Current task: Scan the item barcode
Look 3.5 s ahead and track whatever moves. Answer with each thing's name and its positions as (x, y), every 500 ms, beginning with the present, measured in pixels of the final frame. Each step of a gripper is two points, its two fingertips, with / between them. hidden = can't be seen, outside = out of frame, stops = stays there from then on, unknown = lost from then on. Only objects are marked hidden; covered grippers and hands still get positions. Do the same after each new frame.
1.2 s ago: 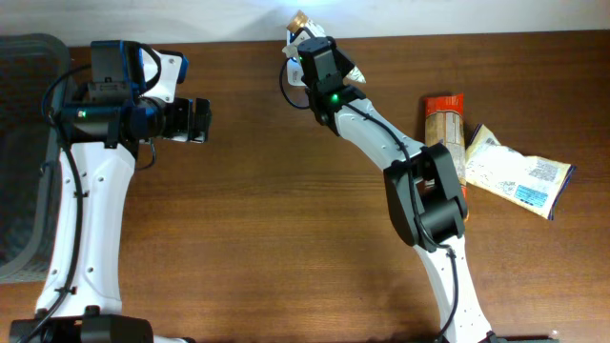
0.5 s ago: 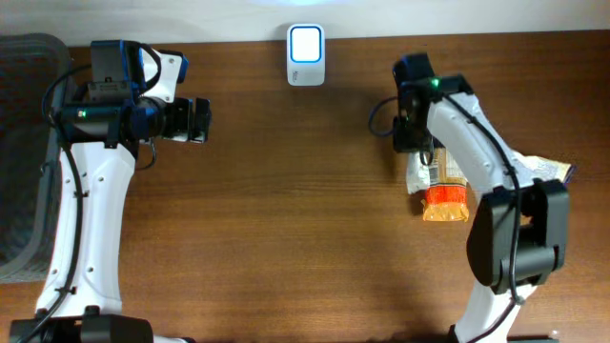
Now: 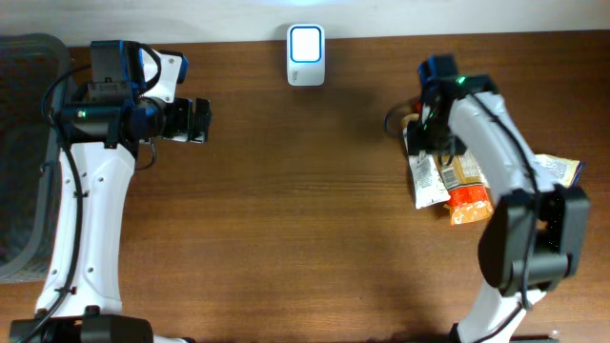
robot's left gripper: (156, 109)/(208, 115) (156, 109)/(208, 115) (156, 109)/(208, 115) (156, 109)/(208, 115) (156, 109)/(207, 115) (147, 108)/(201, 115) (146, 190)/(203, 196) (153, 215)/(207, 220)
robot's right gripper: (416, 151)/(442, 151) (479, 149)/(550, 152) (503, 147)/(575, 152) (442, 198)/(496, 193) (428, 208)/(476, 203) stops

